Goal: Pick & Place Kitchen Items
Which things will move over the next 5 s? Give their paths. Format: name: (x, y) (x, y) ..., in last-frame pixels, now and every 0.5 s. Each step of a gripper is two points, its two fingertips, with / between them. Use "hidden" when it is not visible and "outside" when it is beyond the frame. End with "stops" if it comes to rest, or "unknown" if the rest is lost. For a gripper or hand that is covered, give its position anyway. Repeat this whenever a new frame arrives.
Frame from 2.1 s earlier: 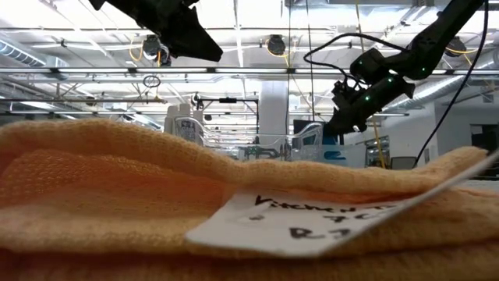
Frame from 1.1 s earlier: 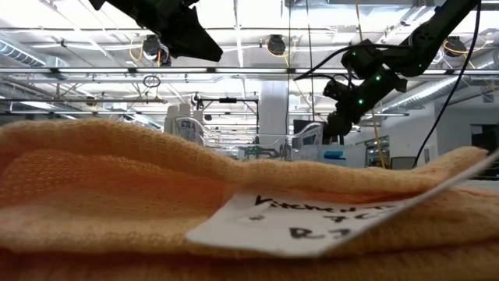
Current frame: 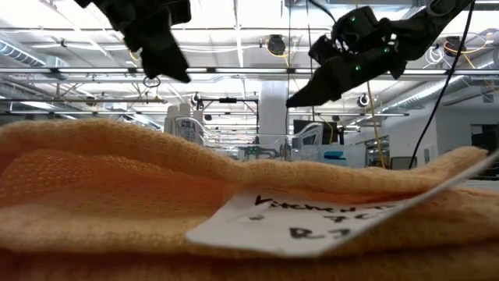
robot's left gripper: (194, 78)/(192, 66) (211, 44)/(206, 23) (235, 9)/outside (232, 18)/outside (225, 27)/(236, 7) (223, 30)/(234, 10) (231, 41)/(242, 20) (230, 67)/(233, 38) (137, 132)/(126, 119) (134, 140)/(119, 138) (127, 174)/(103, 174)
robot's right gripper: (287, 107)/(285, 110) (286, 70)/(284, 76) (307, 31)/(304, 39) (328, 35)/(326, 44) (360, 31)/(351, 44) (376, 22)/(363, 37) (375, 25)/(363, 39) (374, 34)/(362, 45) (364, 31)/(360, 40) (361, 32)/(361, 42) (357, 36)/(355, 48)

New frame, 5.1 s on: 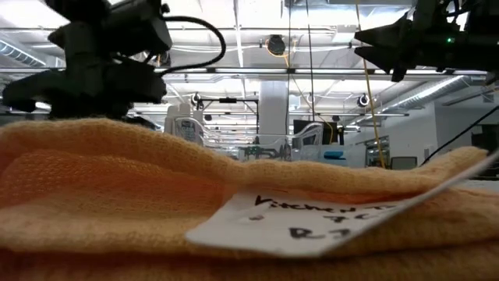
white waffle-weave towel: hidden hidden hidden (176, 123) (191, 112) (196, 116) (198, 118) (202, 118) (206, 102) (215, 60) (217, 77)
robot's left gripper: (125, 180)/(100, 179) (103, 201)/(75, 197) (110, 195)/(108, 195) (170, 112)/(169, 112) (191, 80)/(190, 80) (194, 81)/(193, 81) (196, 83)/(195, 83) (199, 82)/(198, 82) (211, 61)/(210, 61) (210, 6)/(210, 5) (220, 15)/(218, 10)
robot's right gripper: (355, 38)/(354, 50) (353, 41)/(352, 53) (352, 42)/(351, 54) (346, 51)/(346, 62) (293, 42)/(295, 57) (224, 64)/(227, 79) (211, 77)/(213, 94) (209, 82)/(212, 94) (223, 88)/(223, 89) (241, 36)/(241, 36) (249, 46)/(249, 46)

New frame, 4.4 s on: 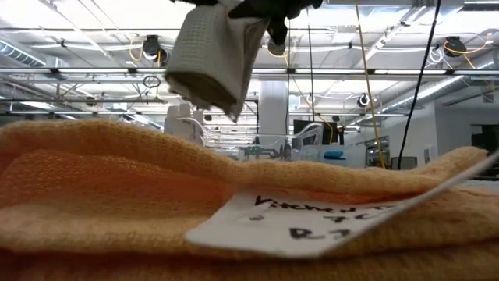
white waffle-weave towel: (214, 56) (217, 74) (219, 91) (224, 110) (238, 134) (253, 140) (242, 137) (241, 135) (267, 125) (287, 128) (273, 144)
clear plastic bin: (249, 152) (249, 152) (249, 152) (249, 152) (249, 152) (249, 152) (249, 152) (255, 152) (261, 152) stops
robot's left gripper: (207, 14)/(207, 13) (218, 13)/(216, 10) (188, 34)/(195, 38) (176, 53)/(185, 57) (175, 57)/(185, 60) (176, 57)/(185, 60) (175, 58)/(186, 60) (174, 60)/(186, 62) stops
robot's right gripper: (241, 43)/(241, 43) (250, 46)/(250, 46) (263, 62)/(263, 62) (219, 81)/(219, 81) (240, 123)/(240, 123) (276, 138)/(277, 138) (233, 109)/(233, 109) (265, 139)/(265, 139) (269, 101)/(269, 101) (297, 112)/(297, 112) (265, 136)/(266, 136)

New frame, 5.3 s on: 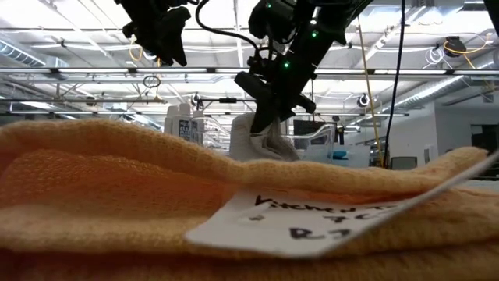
white waffle-weave towel: (263, 146) (246, 92) (262, 64) (249, 76) (245, 76) (243, 75) (246, 73) (245, 73) (276, 81) (316, 92) (279, 95)
robot's left gripper: (173, 65)/(186, 65) (196, 59)/(203, 56) (226, 17)/(229, 3) (238, 41)/(236, 25) (238, 45)/(237, 40) (231, 40)/(230, 39) (237, 38)/(237, 38) (236, 39)/(235, 38) (234, 35)/(234, 30) outside (190, 4)/outside
robot's right gripper: (256, 139)/(256, 139) (252, 76)/(253, 76) (268, 41)/(268, 41) (253, 53)/(253, 53) (254, 47)/(254, 47) (291, 14)/(288, 24) (266, 5)/(263, 24) (251, 35)/(252, 47) (257, 31)/(257, 32) (307, 68)/(307, 68) (230, 10)/(231, 10)

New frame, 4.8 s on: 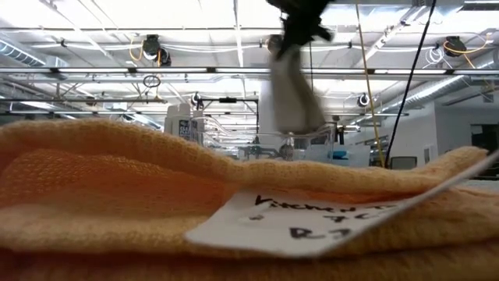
white waffle-weave towel: (296, 91) (254, 100) (213, 109) (222, 125) (254, 154) (265, 164) hidden hidden hidden hidden hidden
clear plastic bin: (261, 152) (261, 152) (261, 152) (269, 152) stops
robot's left gripper: outside (185, 0)/outside outside (182, 1)/outside (182, 1)/outside (181, 1)/outside (182, 1)/outside outside outside outside (79, 165)/(54, 167)
robot's right gripper: (287, 66)/(287, 66) (205, 61)/(205, 61) (222, 87)/(222, 87) (250, 112)/(250, 112) (279, 153)/(279, 153) (286, 160)/(288, 160) (283, 115)/(294, 119) outside/(311, 13) outside stops

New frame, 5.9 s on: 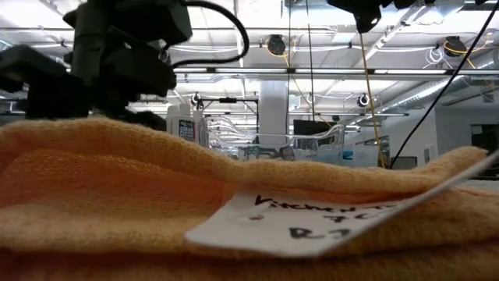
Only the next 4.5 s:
teal cloth: hidden hidden hidden (165, 147) (189, 129) (195, 127) (201, 126) (211, 124) (227, 123) (244, 122)
robot's left gripper: (116, 181)/(73, 175) (86, 205)/(47, 197) (101, 197)/(100, 197) (155, 131)/(155, 131) (180, 110)/(180, 111) (185, 107)/(185, 107) (190, 103)/(189, 103) (198, 74)/(193, 72) outside outside
robot's right gripper: outside/(328, 3) outside/(329, 6) outside/(329, 6) (311, 15)/(307, 31) (240, 55)/(243, 71) (193, 105)/(199, 123) (196, 119)/(197, 123) (209, 116)/(209, 116) (235, 39)/(235, 39) (265, 87)/(265, 87)

